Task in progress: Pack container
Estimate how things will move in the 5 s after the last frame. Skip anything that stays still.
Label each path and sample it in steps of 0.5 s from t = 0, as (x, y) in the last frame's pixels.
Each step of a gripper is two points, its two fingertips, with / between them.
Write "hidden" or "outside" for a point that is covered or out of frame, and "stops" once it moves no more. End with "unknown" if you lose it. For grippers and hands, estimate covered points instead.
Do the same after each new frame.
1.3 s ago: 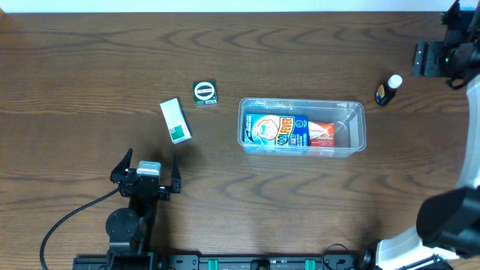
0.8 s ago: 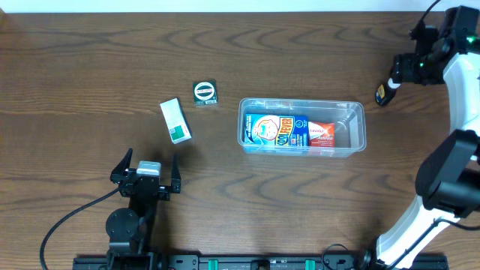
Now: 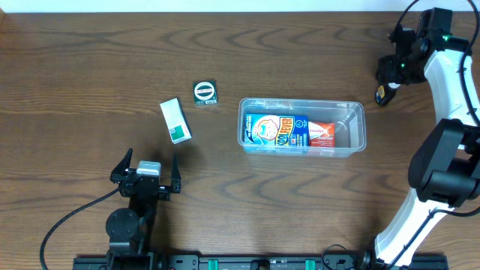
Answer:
small dark bottle with white cap: (388, 90) (389, 91) (390, 92) (391, 92) (371, 100) (359, 104) hidden hidden hidden hidden hidden
robot's right gripper: (379, 76)/(400, 75) (385, 80)/(399, 80) (387, 82)/(396, 82) (394, 83)/(403, 83) (392, 84)/(402, 85) (349, 102)/(360, 102) (351, 112)/(361, 112) (350, 123)/(360, 123) (348, 120)/(358, 120) (345, 118)/(362, 118) (345, 107)/(365, 107)

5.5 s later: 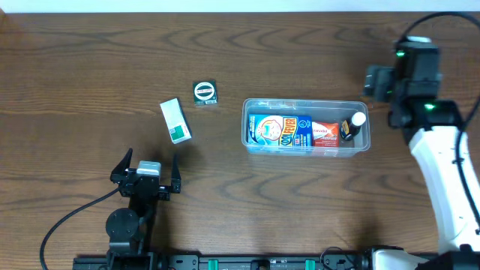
robot's left gripper: (132, 150)/(173, 155) (132, 150)/(173, 155) (132, 150)/(173, 154) (136, 150)/(176, 153) (144, 105)/(183, 105) (154, 110)/(189, 105) (147, 120)/(179, 107) (153, 121)/(183, 109) (159, 122)/(183, 115) (162, 121)/(180, 115) (158, 107)/(173, 103)
robot's right gripper: (377, 73)/(421, 79) (436, 82)/(478, 99) stops

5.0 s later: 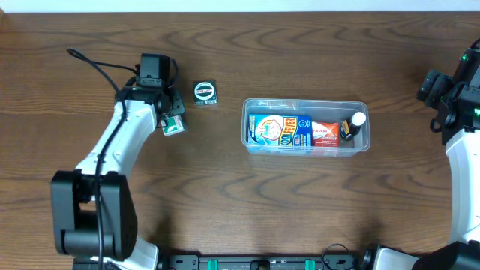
long white and green box: (169, 114) hidden hidden hidden hidden hidden (314, 136) stops
robot's left gripper: (158, 107)/(173, 103) (198, 65)/(216, 68) (296, 83)/(309, 97) (305, 100)/(314, 115) (316, 108)/(321, 124) (320, 116)/(322, 140) (313, 99)/(318, 124) (218, 51)/(245, 65) (187, 63)/(217, 65) (190, 83)/(221, 81) (190, 89)/(217, 82)

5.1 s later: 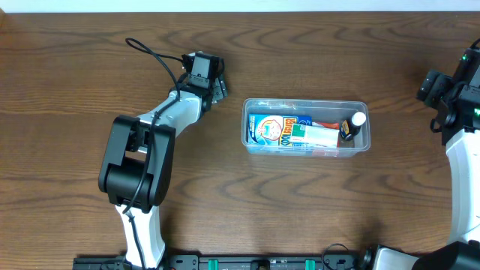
robot's left gripper: (190, 88)/(216, 82) (191, 88)/(214, 85) (190, 90)/(214, 87) (187, 91)/(216, 88) (188, 93)/(215, 91) (190, 93)/(212, 92) (190, 93)/(210, 93) (193, 75)/(218, 76) (247, 104)/(270, 109) (252, 125)/(274, 129) (252, 123)/(278, 127)

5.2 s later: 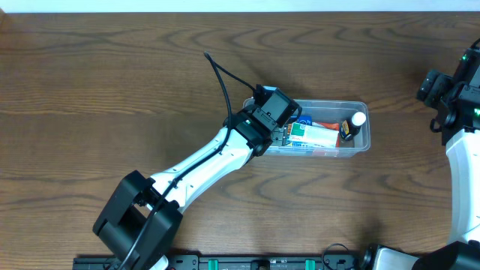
robot's left gripper: (252, 122)/(279, 126) (214, 97)/(252, 97) (131, 107)/(180, 98) (76, 163)/(122, 147) (78, 174)/(125, 158) stops
robot's right gripper: (436, 82)/(478, 99) (436, 82)/(478, 99) (436, 82)/(478, 99) (436, 82)/(478, 99) (436, 82)/(478, 99) (440, 86)/outside (456, 117)/outside (408, 161)/(462, 170) (373, 136)/(416, 139) (356, 146)/(396, 147) (352, 150)/(392, 150)

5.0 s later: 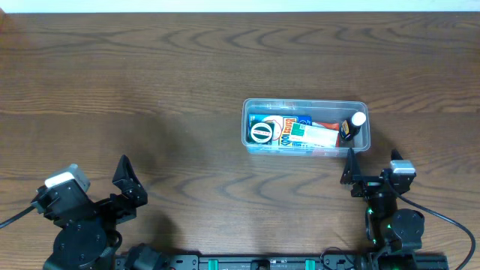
robot's left gripper: (77, 175)/(124, 158) (77, 175)/(124, 158) (79, 172)/(125, 154) (138, 153)/(171, 141) (147, 155)/(180, 150) (144, 154)/(180, 151) (136, 153)/(175, 152) (135, 151)/(176, 154) stops

